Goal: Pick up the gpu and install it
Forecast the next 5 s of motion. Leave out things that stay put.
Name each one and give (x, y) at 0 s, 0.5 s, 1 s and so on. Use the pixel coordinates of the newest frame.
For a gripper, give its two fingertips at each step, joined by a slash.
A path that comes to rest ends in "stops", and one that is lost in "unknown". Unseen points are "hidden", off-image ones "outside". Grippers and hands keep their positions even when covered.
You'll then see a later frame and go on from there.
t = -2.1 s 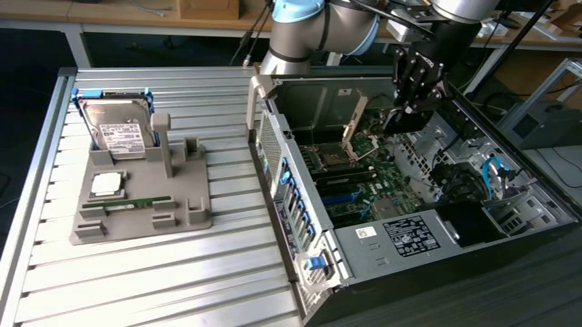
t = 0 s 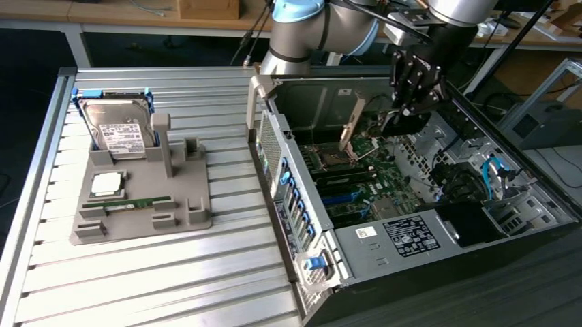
graphics card: (384, 122) (382, 123) (381, 123) (379, 124) (378, 125) (377, 126) (376, 127) stops
gripper: (395, 114)/(400, 120) (394, 114)/(399, 121) (393, 115)/(398, 121) (391, 115)/(395, 122) (388, 116)/(393, 123) (387, 118)/(391, 125) (386, 119)/(390, 126) stops

